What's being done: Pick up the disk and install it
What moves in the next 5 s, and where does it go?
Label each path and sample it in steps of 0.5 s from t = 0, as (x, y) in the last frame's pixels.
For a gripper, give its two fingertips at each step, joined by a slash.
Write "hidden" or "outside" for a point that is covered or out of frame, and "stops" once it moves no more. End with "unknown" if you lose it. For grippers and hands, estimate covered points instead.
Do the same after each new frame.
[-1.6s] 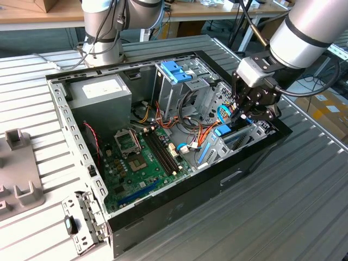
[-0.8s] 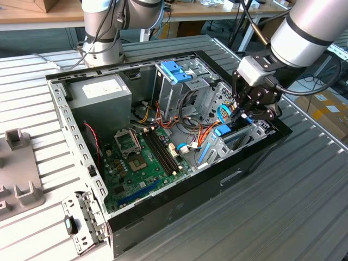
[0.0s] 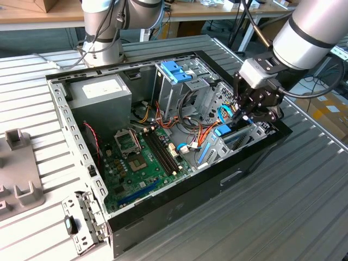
gripper: (239, 116)/(240, 118) (238, 117)/(240, 120) (238, 118)/(240, 120) (237, 116)/(240, 121) (236, 115)/(242, 122) (238, 111)/(243, 118) (239, 108)/(245, 115) (241, 110)/(243, 113) (242, 111)/(242, 112) (241, 114)/(242, 114) (240, 115)/(241, 116)

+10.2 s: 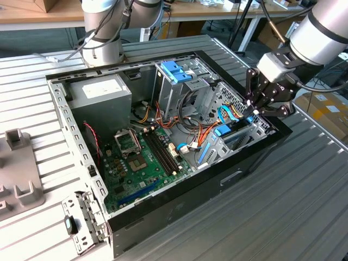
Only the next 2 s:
gripper: (249, 113)/(249, 113) (252, 111)/(252, 111) (257, 109)/(257, 109) (260, 108)/(261, 108) (262, 107)/(262, 107)

